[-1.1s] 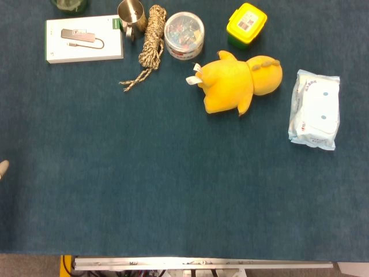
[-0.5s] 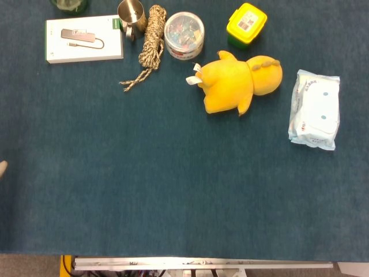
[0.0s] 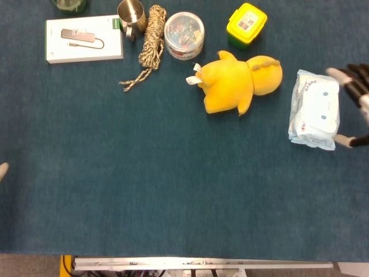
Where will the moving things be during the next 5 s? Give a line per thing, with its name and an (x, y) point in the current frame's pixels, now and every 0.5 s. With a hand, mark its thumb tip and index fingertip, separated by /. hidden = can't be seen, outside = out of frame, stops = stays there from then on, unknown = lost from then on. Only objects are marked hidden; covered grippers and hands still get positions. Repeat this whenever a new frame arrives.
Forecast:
right robot hand: (335, 137)/(328, 70) (271, 123)/(267, 59) (230, 114)/(223, 57) (205, 113)/(197, 59) (186, 114)/(178, 64) (179, 122)/(170, 74) (179, 131)/(165, 81) (182, 125)/(169, 73) (181, 127)/(169, 77) (173, 143)/(159, 94) (173, 145)/(155, 93)

